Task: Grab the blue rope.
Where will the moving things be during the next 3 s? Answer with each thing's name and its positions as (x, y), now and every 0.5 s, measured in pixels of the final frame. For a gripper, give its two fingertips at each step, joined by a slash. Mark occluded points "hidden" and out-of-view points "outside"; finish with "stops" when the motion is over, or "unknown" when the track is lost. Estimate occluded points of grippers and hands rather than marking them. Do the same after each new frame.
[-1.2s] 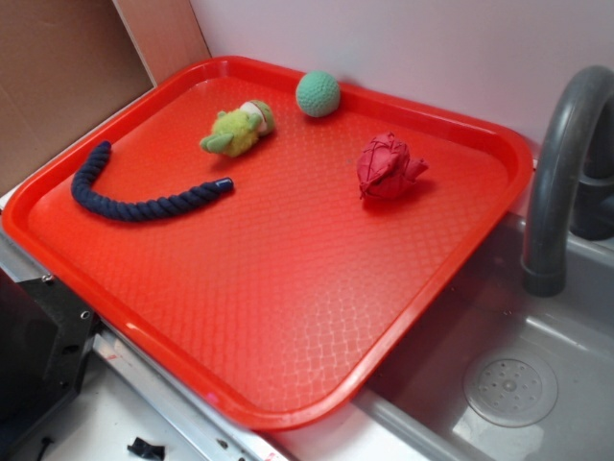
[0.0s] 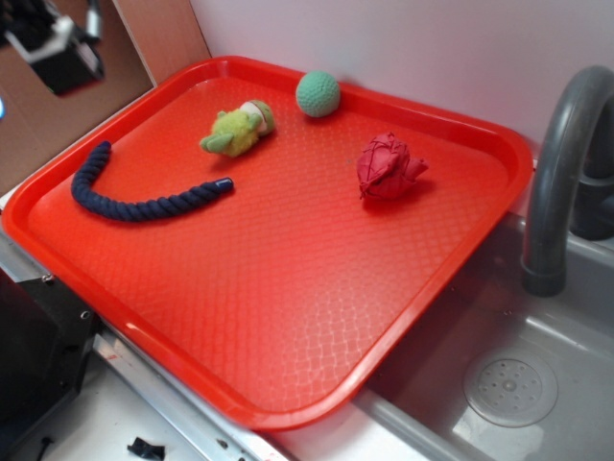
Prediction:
dark blue rope: (131, 206) (131, 206) (131, 206) (131, 206) (134, 194) (140, 163) (146, 133)
robot's right gripper: outside/(79, 74) (70, 184)/(135, 140) (88, 220)/(146, 179) (97, 230)/(153, 190) (109, 225)/(146, 197) (116, 209)/(140, 193) (123, 116)/(153, 107)

